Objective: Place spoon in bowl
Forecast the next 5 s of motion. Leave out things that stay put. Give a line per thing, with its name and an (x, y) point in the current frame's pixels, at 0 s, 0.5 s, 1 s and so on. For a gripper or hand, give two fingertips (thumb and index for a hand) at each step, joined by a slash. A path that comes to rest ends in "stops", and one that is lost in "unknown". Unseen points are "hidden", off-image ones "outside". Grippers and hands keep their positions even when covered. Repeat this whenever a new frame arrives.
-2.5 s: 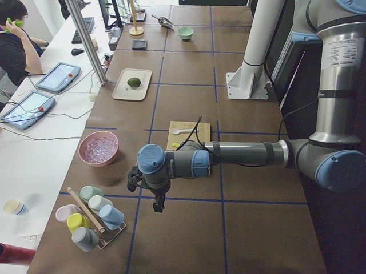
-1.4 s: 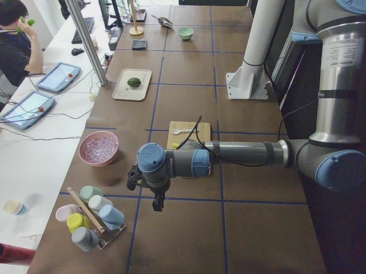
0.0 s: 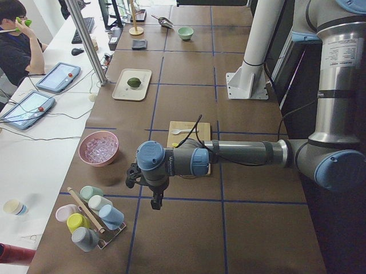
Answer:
green bowl: (185, 33) (185, 33) (185, 33) (185, 33) (185, 33) (182, 33) (182, 41) (185, 63) (186, 72) (185, 76) (185, 80)
person's hand: (17, 21)/(24, 20) (25, 22)/(32, 21) (22, 22)/(29, 21) (18, 21)/(26, 20) (18, 21)/(26, 20) (18, 21)/(25, 20) stops
robot's right gripper: (179, 7)/(179, 4) (183, 18)/(183, 14) (186, 28)/(187, 24) (187, 31)/(188, 27) (188, 31)/(188, 30) (185, 26)/(185, 26) (182, 39)/(182, 39) (187, 61)/(187, 61) (188, 73)/(188, 73) (188, 75)/(188, 75) (187, 74)/(188, 71)

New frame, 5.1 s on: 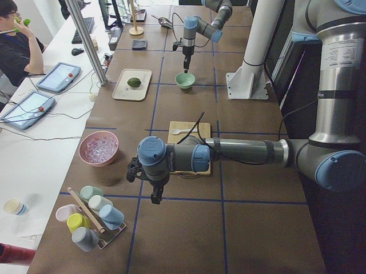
white spoon: (184, 131) (184, 131) (184, 131) (184, 131) (184, 131) (184, 131) (184, 131) (184, 131) (184, 131) (186, 128) (188, 112)
robot's left gripper: (159, 199)/(165, 178) (156, 172)/(162, 154) (172, 133)/(174, 118) (181, 131)/(181, 118) (183, 137)/(183, 125) (185, 138)/(185, 127) (185, 137)/(185, 127) (185, 136)/(185, 129) (185, 135)/(185, 131) (187, 132)/(187, 130) (189, 116)/(189, 114)
robot's right gripper: (186, 74)/(188, 70) (180, 59)/(184, 54) (177, 44)/(178, 38) (176, 29)/(175, 23) (177, 17)/(175, 12) stops

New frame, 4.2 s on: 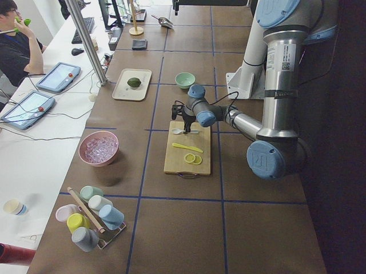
white spoon: (185, 131) (188, 125) (188, 100) (189, 87) (190, 80) (191, 75) (190, 78) stops
robot's left gripper: (185, 134)/(185, 132) (188, 128)/(188, 126) (189, 102)/(189, 100) (193, 80)/(192, 79) (194, 76)/(194, 75) (193, 77)/(192, 76) (193, 78)/(191, 71) (188, 81)/(187, 72) (182, 91)/(183, 80) (170, 113)/(174, 101) (163, 144)/(169, 130)
robot's right gripper: (177, 16)/(175, 11) (177, 16)/(175, 11) (178, 15)/(176, 9) (180, 13)/(179, 8) (181, 11)/(179, 7) (181, 11)/(179, 7) (181, 11)/(179, 7) (181, 12)/(179, 8) (182, 8)/(181, 4) (182, 2)/outside (182, 2)/outside

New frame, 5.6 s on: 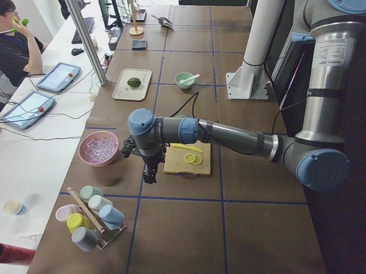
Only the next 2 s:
robot's left gripper: (154, 182)/(163, 163) (158, 199)/(164, 179) (163, 211)/(169, 190) stops

